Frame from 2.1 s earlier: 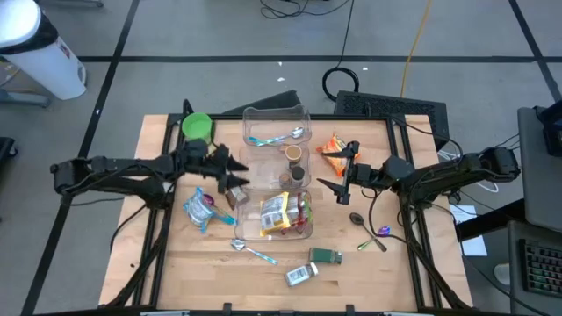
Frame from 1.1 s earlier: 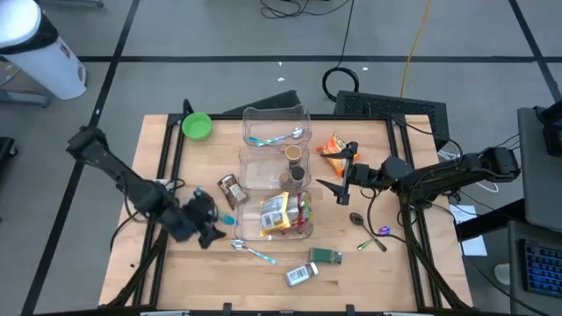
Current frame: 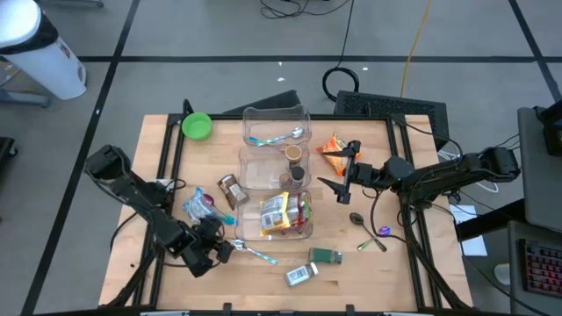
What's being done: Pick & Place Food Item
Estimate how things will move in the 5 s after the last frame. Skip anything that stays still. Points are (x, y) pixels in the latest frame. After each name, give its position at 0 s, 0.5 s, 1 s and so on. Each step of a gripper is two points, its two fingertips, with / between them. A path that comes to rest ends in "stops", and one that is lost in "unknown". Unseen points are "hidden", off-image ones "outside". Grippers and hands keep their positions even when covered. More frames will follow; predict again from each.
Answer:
spoon with blue and white handle: (252, 250) (252, 250) (252, 251) (256, 257) (252, 261) (254, 240) (280, 194) (306, 178) (316, 175) (317, 169) (315, 160)
robot's left gripper: (221, 240)/(235, 249) (226, 239)/(240, 248) (231, 237)/(239, 242) (232, 241)/(235, 244) (230, 255)/(230, 255) (228, 233)/(228, 233) (247, 186)/(247, 186) (274, 166)/(274, 166) (286, 165)/(286, 165) stops
robot's right gripper: (318, 177)/(323, 154) (318, 177)/(323, 154) (318, 177)/(323, 154) (318, 177)/(323, 154) (318, 176)/(323, 153) (319, 182)/(321, 158) (321, 192)/(320, 167) (314, 202)/(311, 176) (312, 200)/(309, 174) (310, 196)/(309, 169) (307, 183)/(309, 156)

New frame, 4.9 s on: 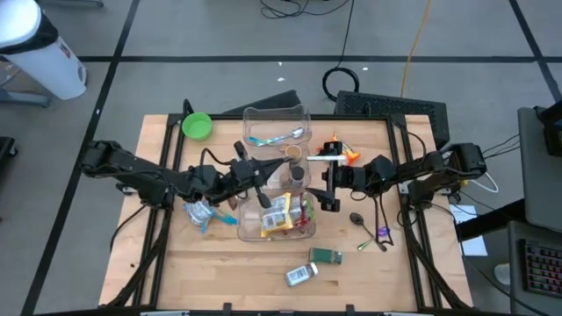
spoon with blue and white handle: (314, 158) (318, 176) (319, 171) (314, 164) (307, 157) (309, 147) (306, 144) (299, 156) (293, 162) stops
robot's left gripper: (285, 167)/(285, 167) (286, 171)/(286, 171) (285, 170)/(285, 170) (285, 162)/(285, 163) (279, 143)/(285, 153) (250, 122)/(262, 145) (250, 133)/(255, 155) (275, 138)/(277, 159) (291, 148)/(290, 169) (294, 150)/(292, 170) (293, 148)/(293, 159)
robot's right gripper: (307, 184)/(309, 157) (306, 171)/(310, 145) (307, 169)/(309, 150) (306, 162)/(306, 161) (299, 154)/(299, 154) (303, 142)/(303, 141) (303, 140)/(303, 140) (297, 155)/(297, 155) (292, 165)/(292, 165) (290, 163)/(289, 163) (288, 163)/(288, 163)

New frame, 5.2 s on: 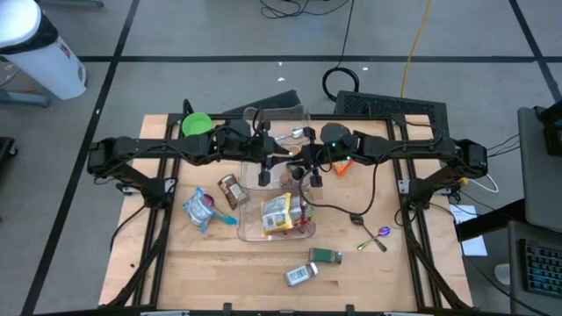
spoon with blue and white handle: (291, 160) (292, 158) (296, 155) (298, 149) (299, 150) (299, 152) (299, 154) (299, 154) (296, 150) (280, 139) (269, 128)
robot's left gripper: (293, 152)/(293, 157) (292, 155)/(292, 157) (288, 153)/(288, 155) (286, 155)/(286, 157) (291, 145)/(291, 161) (295, 141)/(295, 162) (300, 144)/(300, 158) (300, 150)/(300, 154) (295, 152)/(295, 154) (269, 139)/(269, 141) (256, 122)/(257, 124)
robot's right gripper: (288, 164)/(288, 163) (289, 164)/(289, 164) (300, 157)/(300, 157) (303, 152)/(303, 152) (304, 154)/(304, 153) (305, 156)/(305, 156) (305, 156)/(305, 156) (305, 157)/(305, 157) (304, 156)/(304, 156) (302, 151)/(302, 139) (299, 141)/(301, 127)

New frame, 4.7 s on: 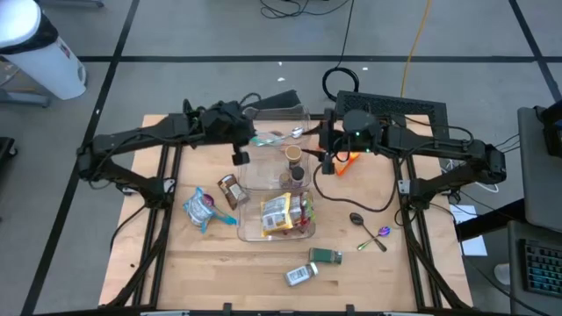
spoon with blue and white handle: (270, 133) (269, 125) (270, 119) (275, 124) (278, 127) (281, 130) (283, 133) (286, 136) (286, 136) (285, 135) (283, 132)
robot's left gripper: (257, 131)/(257, 133) (259, 119)/(260, 121) (265, 119)/(265, 121) (270, 124)/(271, 125) (275, 129)/(275, 131) (275, 128)/(275, 130) (275, 117)/(277, 130) (280, 125)/(281, 139) (284, 128)/(285, 143) (282, 131)/(283, 139) (282, 132)/(282, 133)
robot's right gripper: (301, 149)/(302, 135) (299, 140)/(302, 126) (300, 139)/(303, 127) (305, 131)/(309, 120) (303, 132)/(307, 122) (305, 127)/(305, 127) stops

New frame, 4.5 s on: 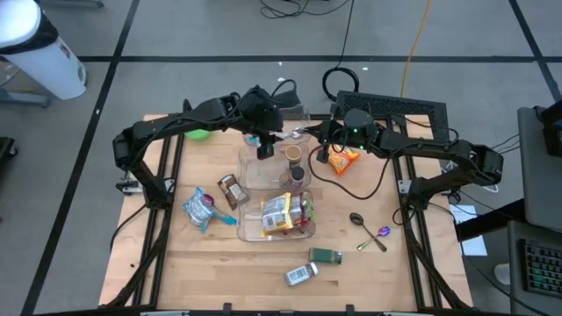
spoon with blue and white handle: (285, 135) (283, 132) (282, 130) (280, 126) (281, 120) (283, 126) (282, 130) (282, 133) (281, 135) (280, 137) (275, 136)
robot's left gripper: (282, 131)/(283, 139) (282, 132)/(282, 133) (277, 125)/(277, 126) (271, 127)/(271, 128) (277, 121)/(277, 123) (278, 128)/(279, 130) (277, 131)/(277, 132) (277, 133)/(278, 135) (276, 135)/(276, 136) (275, 136)/(276, 138) (276, 128)/(279, 136)
robot's right gripper: (304, 129)/(304, 129) (305, 130)/(305, 129) (309, 128)/(313, 118) (317, 134)/(322, 123) (320, 136)/(325, 126) stops

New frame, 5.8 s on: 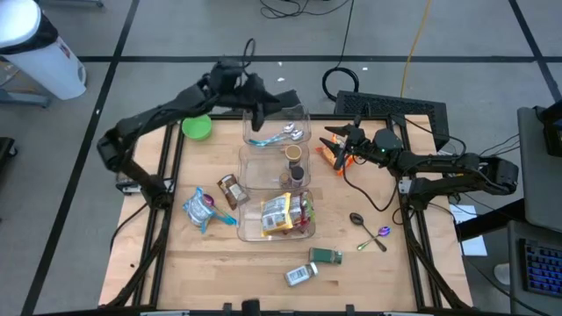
robot's left gripper: (280, 101)/(282, 109) (286, 143)/(285, 152) (288, 164)/(286, 174) (289, 162)/(288, 172) (273, 149)/(273, 159) (246, 149)/(247, 158) (246, 156)/(247, 164) (252, 164)/(253, 172) (258, 164)/(259, 172) stops

